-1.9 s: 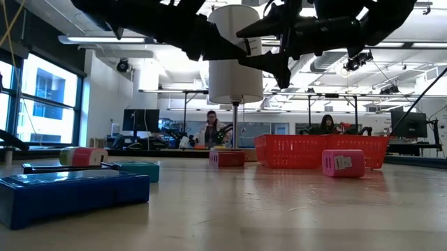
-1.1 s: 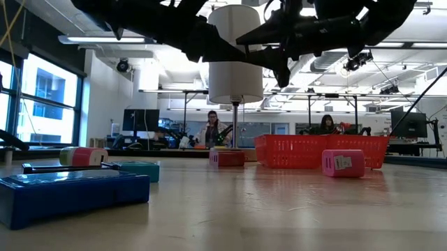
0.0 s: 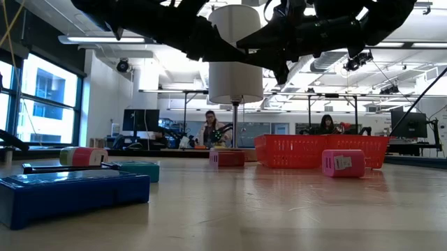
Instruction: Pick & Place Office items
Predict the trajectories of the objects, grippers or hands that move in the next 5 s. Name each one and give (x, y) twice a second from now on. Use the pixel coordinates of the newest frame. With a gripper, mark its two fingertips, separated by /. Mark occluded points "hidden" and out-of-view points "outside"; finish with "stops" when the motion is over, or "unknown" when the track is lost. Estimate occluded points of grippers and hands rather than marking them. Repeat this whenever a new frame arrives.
small white charger block: (249, 53) (249, 53) (248, 54) (247, 56) (244, 62) (243, 71) (256, 77) (281, 78) (306, 78) (321, 87) (321, 107)
robot's left gripper: (240, 55)/(244, 57) (240, 57)/(244, 57) (240, 57)/(244, 57) (239, 56)/(245, 57) (237, 60)/(246, 55) (236, 66)/(245, 60) (233, 72)/(242, 67) (232, 74)/(240, 69) (230, 79)/(238, 75) (229, 81)/(237, 77) (228, 83)/(235, 80)
robot's right gripper: (237, 47)/(238, 57) (238, 48)/(238, 57) (238, 48)/(238, 58) (238, 49)/(238, 58) (239, 53)/(239, 61) (242, 67)/(242, 73) (253, 77)/(254, 82) (289, 82)/(291, 86) (308, 78)/(310, 82) (320, 82)/(322, 85) (323, 117)/(325, 118)

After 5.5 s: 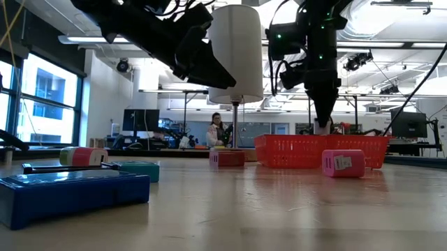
red plastic basket: (290, 151) (290, 150) (290, 148) (284, 149) (277, 151) stops
robot's left gripper: (226, 86)/(233, 83) (226, 86)/(233, 83) (227, 86)/(234, 83) (227, 86)/(234, 83) (227, 86)/(234, 83) (227, 86)/(233, 83) (204, 75)/(206, 72) (155, 84)/(153, 75) (121, 78)/(112, 64) (97, 78)/(86, 64) (46, 108)/(24, 92)
robot's right gripper: (323, 127)/(324, 127) (333, 143)/(333, 142) (324, 149)/(325, 148) (327, 159)/(328, 158) (333, 151)/(334, 150) (330, 124)/(332, 126) (334, 96)/(338, 101) (326, 77)/(331, 84) (296, 41)/(299, 55) (284, 50)/(283, 66) (267, 61)/(263, 79)

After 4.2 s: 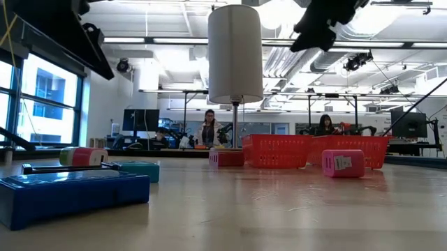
black and red stapler: (72, 172) (72, 172) (72, 172) (72, 172) (72, 172) (72, 172) (73, 172) (78, 172) (84, 172) stops
robot's left gripper: (111, 76)/(98, 62) (81, 84)/(67, 68) (26, 132)/outside outside outside (1, 186)/outside (5, 187)/outside (22, 194)/outside (45, 190)/(3, 207) (80, 185)/(66, 198) (89, 183)/(80, 197)
robot's right gripper: (292, 35)/(290, 52) (280, 63)/(279, 78) (263, 49)/(258, 70) (276, 21)/(264, 49) (273, 21)/(263, 47) (273, 21)/(263, 47) (274, 24)/(262, 48) (267, 65)/(255, 84) (271, 60)/(256, 80) (273, 57)/(257, 78) (273, 57)/(257, 78)

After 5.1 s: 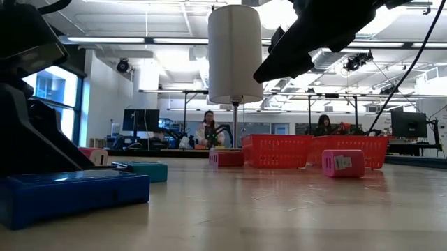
black and red stapler: (85, 172) (85, 172) (85, 172) (86, 172) (87, 172) (89, 172) (91, 173) (88, 173) (74, 173) (84, 158) (115, 115)
robot's left gripper: (90, 183)/(80, 197) (92, 183)/(83, 196) (93, 182)/(85, 194) (94, 182)/(86, 193) (93, 183)/(89, 189) (92, 185)/(88, 190) (92, 189)/(88, 194) (91, 182)/(86, 184) (91, 173)/(84, 173) (100, 163)/(94, 162) (129, 110)/(125, 99)
robot's right gripper: (273, 57)/(257, 78) (273, 57)/(257, 78) (273, 57)/(257, 78) (272, 57)/(257, 78) (272, 57)/(257, 78) (273, 57)/(257, 78) (272, 57)/(257, 78) (272, 57)/(257, 78) (272, 57)/(257, 78) (270, 54)/(255, 76) (264, 45)/(250, 68)

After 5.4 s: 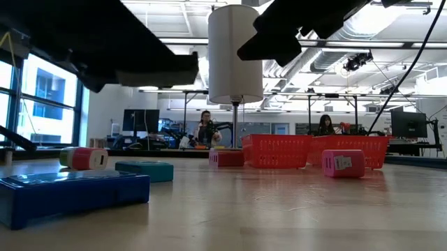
black and red stapler: (154, 72) (198, 47) (203, 44) (205, 43) (207, 41) (211, 38) stops
robot's left gripper: (172, 77)/(173, 61) (210, 54)/(214, 35) (215, 51)/(220, 33) (217, 46)/(222, 27) (218, 43)/(223, 24) (221, 36)/(226, 16) stops
robot's right gripper: (255, 29)/(241, 54) (249, 17)/(235, 44) (246, 12)/(232, 38) (242, 14)/(230, 39) (237, 22)/(228, 44) (235, 26)/(228, 46) (236, 28)/(230, 44) stops

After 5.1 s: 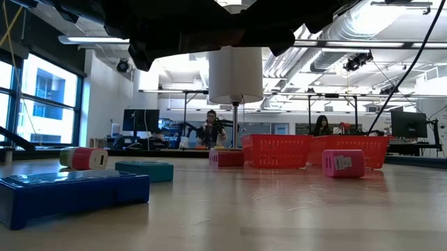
black and red stapler: (213, 36) (218, 41) (236, 61) (252, 72) (268, 82) (278, 95) (279, 112) (277, 132) hidden hidden hidden
robot's left gripper: (220, 38)/(226, 14) (219, 42)/(227, 8) (217, 40)/(224, 4) (214, 40)/(220, 4) (210, 48)/(212, 13) (204, 56)/(204, 23) (204, 56)/(203, 24) (204, 56)/(203, 24) (204, 57)/(203, 24) (204, 57)/(203, 25) (201, 59)/(198, 22)
robot's right gripper: (238, 28)/(231, 41) (242, 31)/(235, 44) (259, 55)/(251, 65) (278, 104)/(275, 105) (281, 97)/(282, 98) (281, 92)/(285, 94) (279, 109)/(285, 110) (272, 133)/(278, 133) (271, 149)/(277, 147) (267, 152)/(278, 150) (265, 133)/(274, 134)

